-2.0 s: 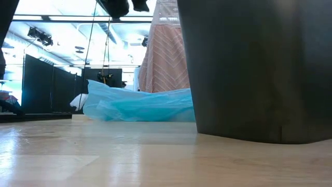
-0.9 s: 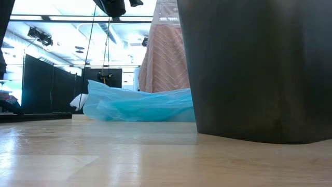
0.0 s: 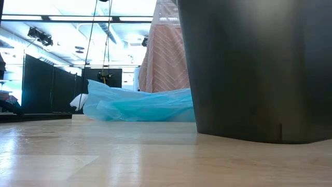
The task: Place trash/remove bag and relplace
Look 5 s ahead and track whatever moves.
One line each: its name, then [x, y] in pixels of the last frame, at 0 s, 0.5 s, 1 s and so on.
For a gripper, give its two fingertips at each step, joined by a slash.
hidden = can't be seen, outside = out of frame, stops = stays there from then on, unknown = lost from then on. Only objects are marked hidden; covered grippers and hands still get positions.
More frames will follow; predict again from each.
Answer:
robot's left gripper: outside outside outside outside outside outside outside outside outside [233, 17]/[233, 17] [230, 56]/[230, 56]
robot's right gripper: outside outside outside outside outside outside outside outside outside [247, 22]/[247, 22] [255, 53]/[255, 53]

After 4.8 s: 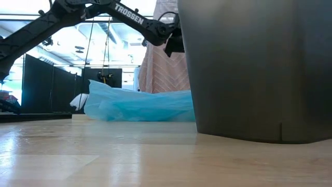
robot's left gripper: [232, 45]/[232, 45] [225, 66]/[225, 66] [215, 82]/[215, 82] [217, 79]/[219, 75] [204, 80]/[207, 70] [203, 51]/[204, 40] [192, 44]/[192, 36] [176, 63]/[175, 56] [192, 63]/[191, 59] [188, 83]/[186, 82] [196, 83]/[192, 86]
robot's right gripper: [258, 40]/[258, 40] [260, 71]/[260, 71] [266, 84]/[266, 84] [262, 87]/[274, 88] [263, 58]/[277, 61] [260, 43]/[271, 48] [263, 47]/[273, 48] [262, 48]/[272, 48] [261, 48]/[272, 47] [263, 58]/[274, 56] [252, 57]/[262, 57]

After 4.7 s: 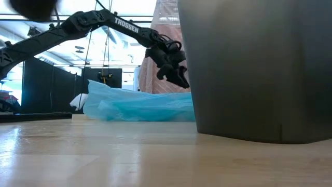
blue plastic trash bag: [148, 105] [148, 105] [148, 105] [146, 103] [142, 100] [144, 77] [149, 41] [127, 42] [104, 44] [100, 57] [98, 58]
robot's left gripper: [188, 86]/[186, 86] [200, 80]/[197, 83] [206, 92]/[204, 95] [205, 97]/[205, 97] [188, 85]/[187, 85] [176, 26]/[176, 26] outside outside outside outside outside
robot's right gripper: [260, 59]/[271, 57] [250, 56]/[260, 57] [240, 52]/[249, 55] [227, 44]/[235, 50] [219, 38]/[226, 43] [221, 40]/[228, 42] [213, 20]/[220, 22] outside [208, 8]/[216, 11] [202, 6]/[209, 17] [196, 21]/[202, 33]

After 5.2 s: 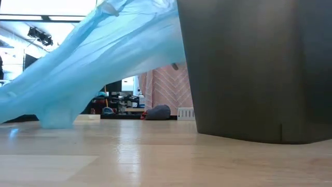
blue plastic trash bag: [98, 58] [87, 51] [77, 46] [71, 46] [81, 48] [92, 51] [89, 53] [81, 51] [73, 49] [70, 46] [67, 43]
robot's right gripper: [186, 23]/[190, 36] [183, 23]/[185, 36] [173, 33]/[175, 46] [168, 11]/[168, 11] outside outside outside [163, 17]/[160, 23] [155, 6]/[151, 14] [137, 8]/[135, 13] outside

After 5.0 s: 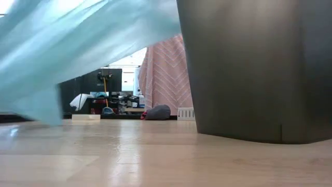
blue plastic trash bag: [67, 43] [130, 34] [139, 8] [130, 6] [155, 5] [166, 6] hidden hidden hidden hidden [130, 7]

